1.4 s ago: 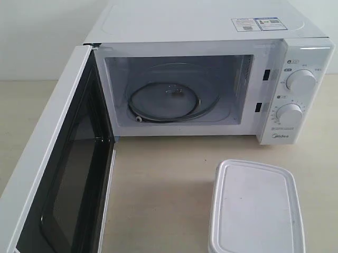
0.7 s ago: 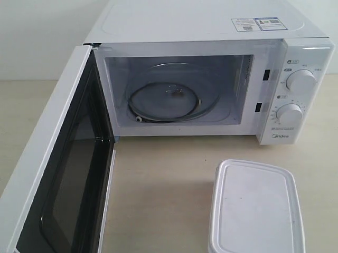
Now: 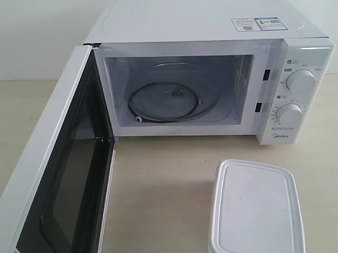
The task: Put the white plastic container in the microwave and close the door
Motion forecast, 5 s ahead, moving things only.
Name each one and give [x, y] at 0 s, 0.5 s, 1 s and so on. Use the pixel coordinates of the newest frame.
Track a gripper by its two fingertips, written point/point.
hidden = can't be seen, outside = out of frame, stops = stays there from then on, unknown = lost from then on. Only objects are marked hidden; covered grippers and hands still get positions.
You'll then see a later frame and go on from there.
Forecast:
white plastic container: [255, 211] [255, 211] [255, 211] [255, 211] [255, 211] [255, 211] [243, 210] [242, 210] [240, 210] [224, 181] [208, 151]
robot's right gripper: outside [302, 173]/[302, 173] [308, 167]/[308, 168] [316, 202]/[316, 202] [278, 217]/[315, 232] [264, 209]/[298, 225] [273, 212]/[283, 218] [273, 212]/[282, 216] [270, 209]/[279, 213] [252, 188]/[256, 191] [250, 141]/[254, 143]

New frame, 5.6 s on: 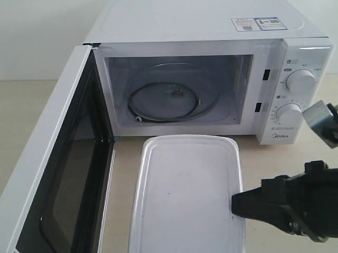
white plastic container: [188, 212] [184, 155] [178, 147] [179, 127] [179, 102] [178, 96] [177, 91] [176, 88] [176, 91] [177, 94] [173, 90]
robot's right gripper: [233, 203]/[238, 204] [221, 159]/[226, 162] [207, 159]/[210, 163] [197, 140]/[200, 144] [194, 110]/[196, 115] [178, 103]/[180, 107] [188, 97]/[189, 101] [186, 96]/[188, 100] [182, 87]/[188, 104] [169, 115]/[171, 114] [163, 107]/[164, 107]

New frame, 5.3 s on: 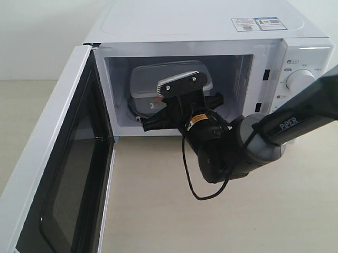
robot's right gripper: [168, 94]/[168, 94] [178, 108]/[178, 108] [186, 154]/[186, 154] [205, 208]/[205, 208] stops

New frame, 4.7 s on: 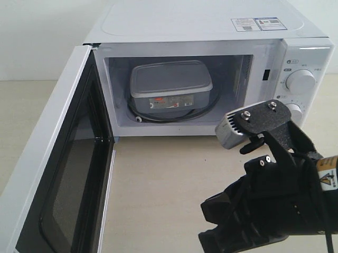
robot's right gripper: [205, 209]/[205, 209] [205, 209]/[205, 209] [205, 209]/[205, 209] [204, 208]/[204, 208] [204, 207]/[205, 207] [299, 91]/[299, 91] outside outside outside stops

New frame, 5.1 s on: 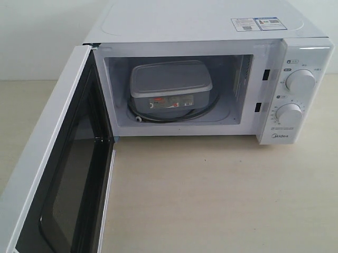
white microwave door: [66, 171] [85, 164] [132, 147] [178, 129] [187, 105] [186, 100] stops
robot's left gripper: outside [31, 127]/[33, 128] [94, 145]/[95, 146] [146, 92]/[147, 93] [154, 89]/[155, 90] [133, 101]/[134, 102] [123, 96]/[125, 97] [123, 95]/[125, 96] [123, 95]/[125, 96] [121, 93]/[122, 94] [121, 94]/[122, 95]
robot's right gripper: outside outside outside outside outside outside outside outside [271, 115]/[272, 116] [238, 69]/[238, 69] [232, 79]/[232, 79]

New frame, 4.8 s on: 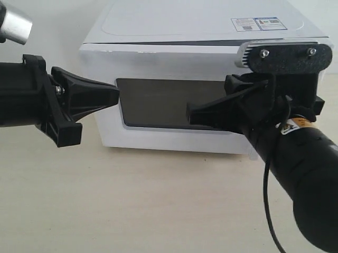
robot's left gripper: [121, 94]/[122, 95] [121, 94]/[122, 95] [121, 95]/[122, 96] [121, 95]/[122, 96] [125, 97]/[126, 98] [140, 111]/[141, 112] [140, 111]/[141, 112] [134, 103]/[135, 104] outside outside outside
robot's right gripper: [228, 80]/[228, 80] [241, 73]/[241, 73] [235, 67]/[235, 67] [227, 66]/[227, 66] [234, 69]/[234, 69] [249, 77]/[249, 77] [249, 77]/[249, 77] stops

